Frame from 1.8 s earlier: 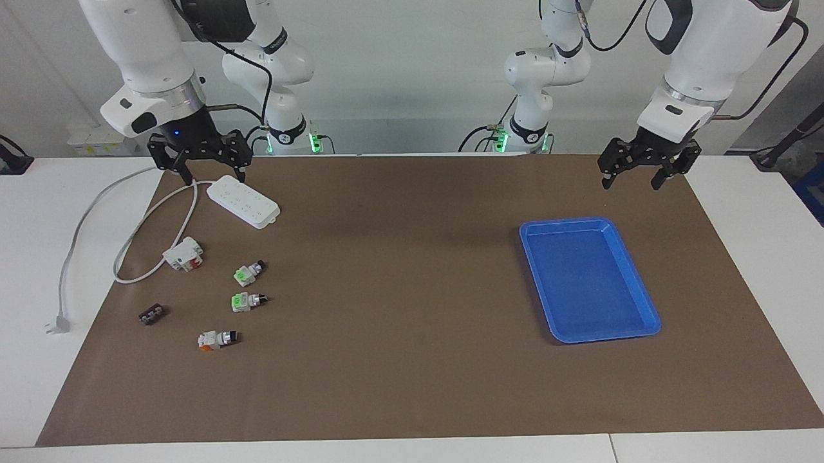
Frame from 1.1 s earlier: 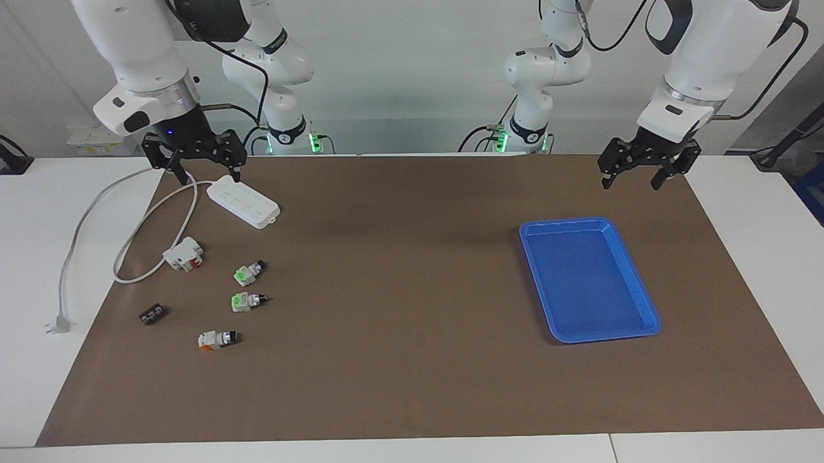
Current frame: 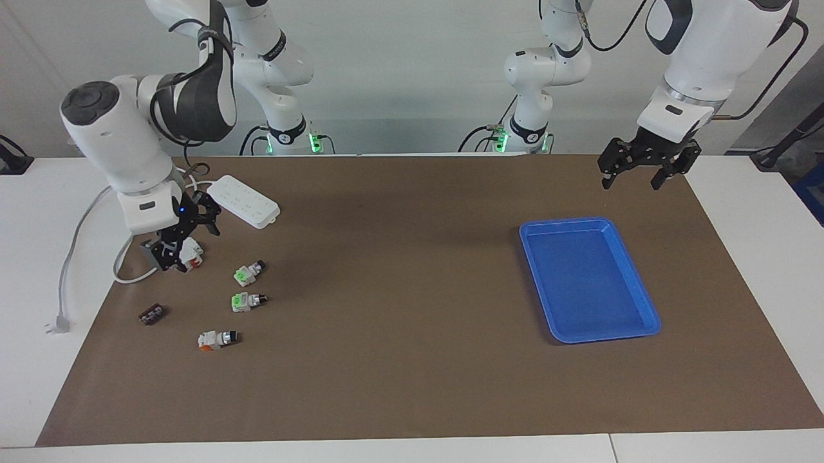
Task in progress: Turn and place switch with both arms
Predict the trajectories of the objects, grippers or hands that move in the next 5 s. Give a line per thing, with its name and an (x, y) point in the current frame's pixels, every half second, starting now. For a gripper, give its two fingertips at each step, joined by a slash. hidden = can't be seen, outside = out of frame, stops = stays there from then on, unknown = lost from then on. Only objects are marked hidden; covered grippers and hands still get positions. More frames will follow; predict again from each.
grey and orange switch with black knob: (218, 340) (218, 340) (218, 340) (218, 340) (218, 340) (218, 340) (218, 340) (218, 340) (218, 340) (239, 316) (289, 274)
robot's left gripper: (607, 186)/(653, 186) (607, 186)/(653, 186) (607, 186)/(653, 186) (607, 186)/(653, 186) (607, 186)/(653, 186) (607, 186)/(653, 186) (607, 186)/(653, 186) (607, 186)/(653, 186) (607, 186)/(653, 186) (605, 186)/(651, 187) (579, 192)/(620, 196)
robot's right gripper: (184, 270)/(214, 236) (197, 311)/(205, 274) (208, 334)/(206, 300) (210, 349)/(205, 316) (206, 357)/(203, 326) (212, 356)/(212, 326) (209, 354)/(212, 327) (210, 353)/(212, 332) (210, 351)/(212, 338) (225, 337)/(227, 324) (278, 290)/(278, 276)

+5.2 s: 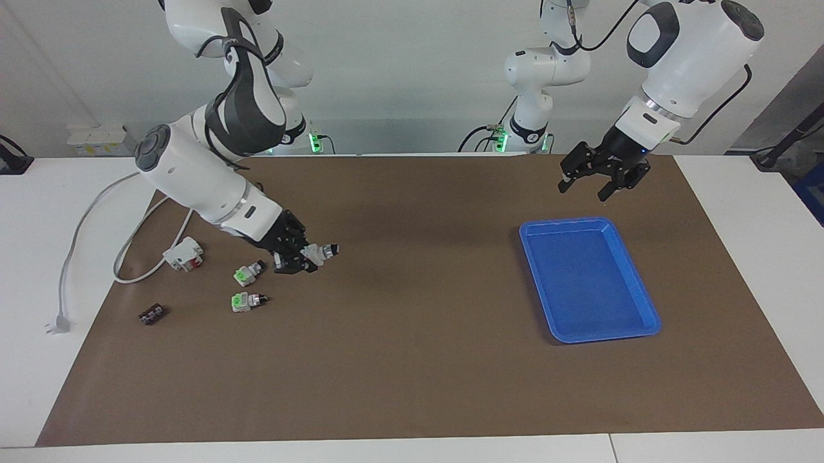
grey and orange switch with black knob: (319, 253) (379, 223) (408, 207) stops
robot's left gripper: (563, 190)/(600, 198) (525, 193)/(550, 205) (484, 182)/(503, 201) (434, 173)/(452, 192) (439, 192)/(456, 209) (438, 194)/(453, 209) (423, 187)/(437, 201) (423, 188)/(435, 200) (424, 191)/(434, 201) stops
robot's right gripper: (312, 271)/(311, 258) (375, 241)/(373, 229) (407, 224)/(406, 211) stops

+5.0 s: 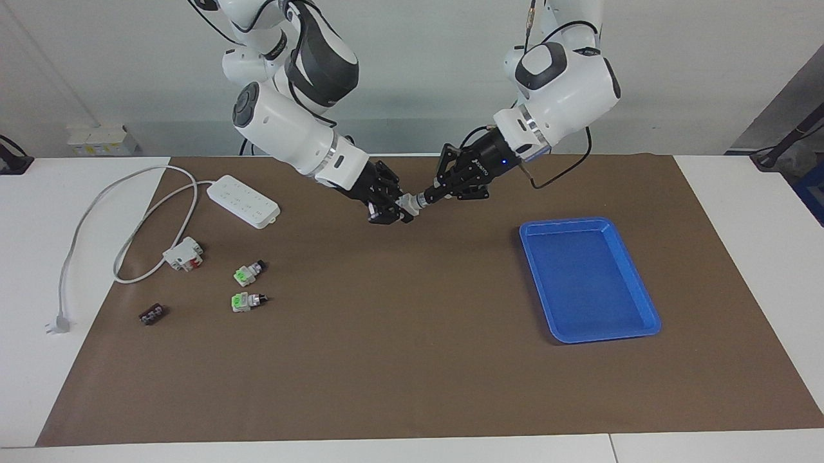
grey and orange switch with black knob: (413, 203) (412, 204) (410, 203) (408, 204) (407, 205) (408, 207) (421, 214) (457, 223) (505, 227) (540, 234) (572, 242)
robot's left gripper: (427, 196)/(431, 199) (426, 197)/(429, 200) (423, 198)/(425, 198) (423, 199)/(424, 197) (422, 201)/(423, 199) (421, 202)/(422, 200) (431, 211)/(432, 209) (462, 212)/(465, 211) (510, 219)/(514, 218) (559, 230)/(563, 230) (583, 230)/(590, 229)
robot's right gripper: (410, 220)/(409, 207) (409, 221)/(408, 208) (406, 220)/(406, 207) (405, 220)/(405, 207) (404, 221)/(404, 208) (406, 224)/(406, 205) (400, 226)/(401, 193) (358, 241)/(363, 209) (312, 251)/(324, 220) (298, 253)/(317, 223) (235, 252)/(277, 225)

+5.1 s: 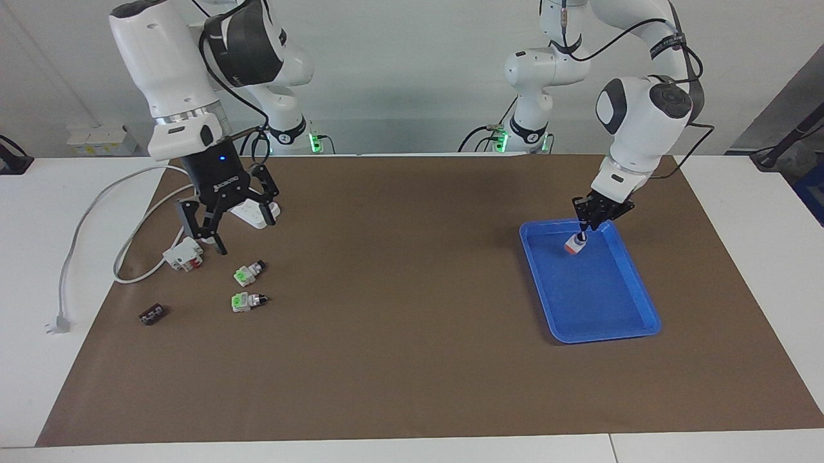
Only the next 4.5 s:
robot's left gripper: (583, 229)/(593, 229) (591, 202)/(630, 201) (600, 172)/(643, 171) (600, 173)/(644, 173) (600, 181)/(644, 181) (601, 184)/(646, 184) (599, 185)/(644, 185) (596, 184)/(640, 184) stops
robot's right gripper: (224, 252)/(269, 226) (173, 241)/(227, 223) (163, 194)/(218, 194) (182, 168)/(232, 173) (193, 154)/(240, 159) (187, 157)/(233, 161) (192, 160)/(237, 164) stops

